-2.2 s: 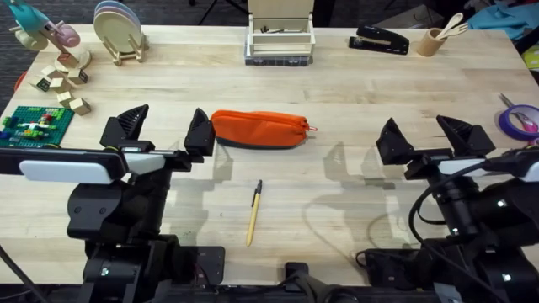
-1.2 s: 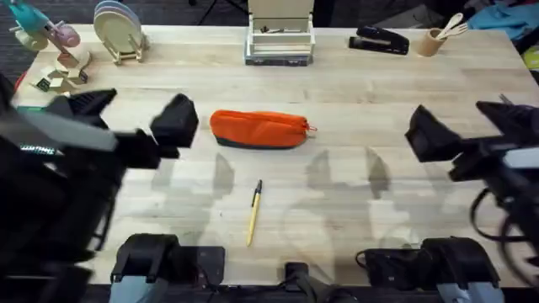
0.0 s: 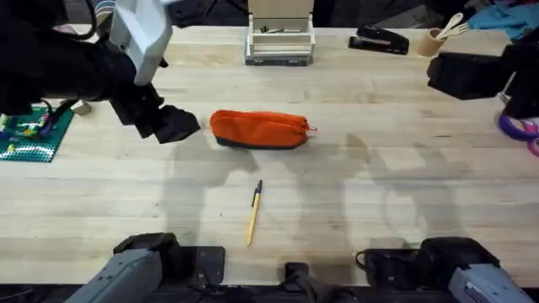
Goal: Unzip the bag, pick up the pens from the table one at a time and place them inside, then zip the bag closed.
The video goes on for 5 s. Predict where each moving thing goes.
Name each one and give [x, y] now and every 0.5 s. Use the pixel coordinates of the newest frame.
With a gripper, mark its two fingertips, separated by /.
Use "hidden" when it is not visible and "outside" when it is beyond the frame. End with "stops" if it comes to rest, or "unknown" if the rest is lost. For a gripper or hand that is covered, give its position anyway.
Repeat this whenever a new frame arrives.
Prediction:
robot's left gripper: [169, 64]/[196, 110] [186, 68]/[198, 114] [197, 77]/[203, 120] [220, 95]/[222, 130] [226, 116]/[226, 116] stops
robot's right gripper: [435, 58]/[494, 56] [435, 58]/[494, 56] [435, 59]/[494, 56] [435, 59]/[494, 56] [435, 59]/[494, 56] [384, 73]/[422, 72] [340, 100]/[361, 109] [332, 115]/[349, 126] [325, 115]/[342, 126] [302, 120]/[320, 132] [304, 123]/[304, 123]

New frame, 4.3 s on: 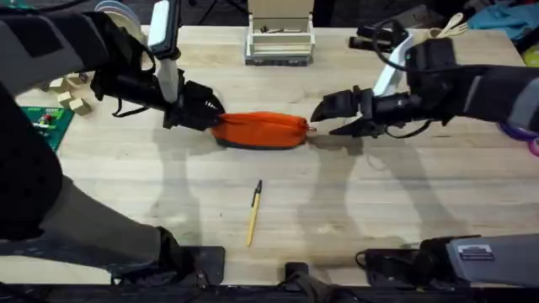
robot's left gripper: [226, 116]/[226, 116] [226, 116]/[226, 116] [226, 116]/[226, 116] [226, 116]/[226, 116] [226, 116]/[226, 116] [226, 116]/[226, 116] [225, 116]/[225, 116] [225, 116]/[225, 116] [225, 100]/[226, 134] [199, 82]/[205, 123] [197, 85]/[203, 128]
robot's right gripper: [313, 116]/[330, 128] [300, 119]/[308, 125] [303, 122]/[303, 122] [296, 114]/[296, 114] [249, 112]/[249, 112] [222, 107]/[222, 107] [206, 109]/[206, 109] [228, 108]/[261, 93] [260, 110]/[294, 85] [276, 120]/[303, 78] [296, 119]/[303, 60]

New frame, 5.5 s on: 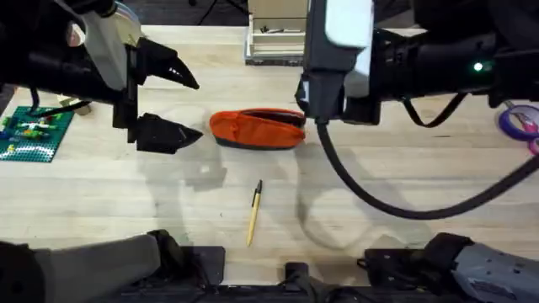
robot's right gripper: [294, 94]/[294, 93] [272, 117]/[272, 117] [259, 114]/[259, 114] [263, 124]/[263, 117] [264, 141]/[264, 104] [274, 137]/[274, 97] [283, 125]/[295, 78] [291, 110]/[329, 71] [274, 133]/[316, 113] [264, 145]/[314, 137] [240, 174]/[287, 167]

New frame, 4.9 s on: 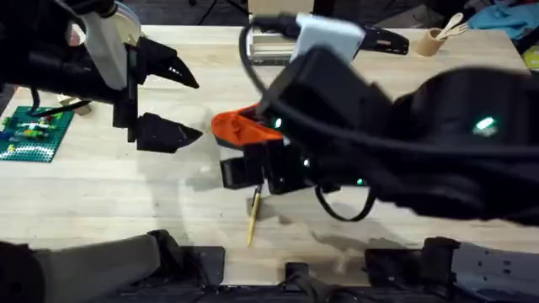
yellow pen with black cap: [254, 212] [254, 212] [254, 212] [256, 213] [259, 212] [263, 191] [277, 140] [287, 102] hidden hidden hidden
robot's right gripper: [240, 168]/[288, 161] [239, 190]/[282, 183] [235, 197]/[275, 190] [257, 192]/[258, 191] [258, 191]/[258, 190] [262, 173]/[262, 173] [293, 111]/[293, 111] [280, 80]/[280, 80] [264, 105]/[264, 105] [263, 122]/[262, 122] [257, 119]/[257, 118]

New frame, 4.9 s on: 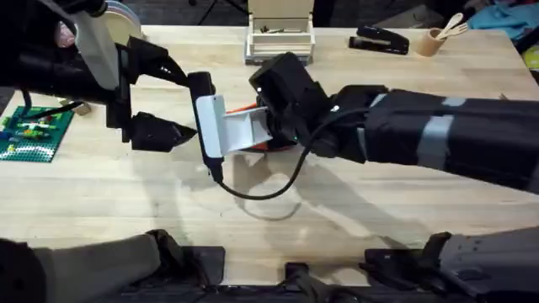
robot's left gripper: [189, 83]/[197, 126] [189, 83]/[197, 126] [189, 83]/[197, 126] [188, 88]/[192, 133] [197, 100]/[196, 137] [200, 105]/[198, 139] stops
robot's right gripper: [259, 116]/[259, 116] [250, 121]/[249, 110] [251, 133]/[247, 92] [250, 106]/[271, 58] [235, 122]/[272, 84] [213, 131]/[259, 112] [210, 127]/[256, 113] [205, 127]/[249, 125] [202, 132]/[245, 129] [202, 129]/[244, 126] [224, 123]/[236, 123]

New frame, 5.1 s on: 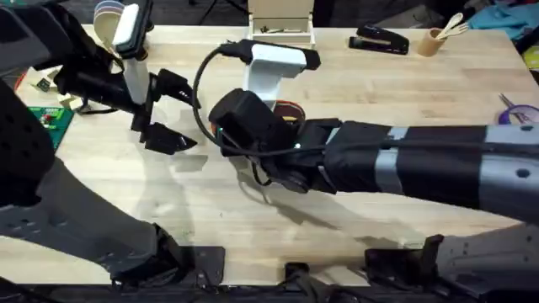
robot's right gripper: [229, 123]/[232, 123] [228, 120]/[228, 120] [221, 118]/[221, 118] [186, 134]/[231, 117] [182, 138]/[231, 120] [187, 121]/[238, 118] [192, 115]/[239, 115] [205, 115]/[242, 116] [222, 115]/[235, 116] [228, 114]/[231, 114] [231, 109]/[231, 109]

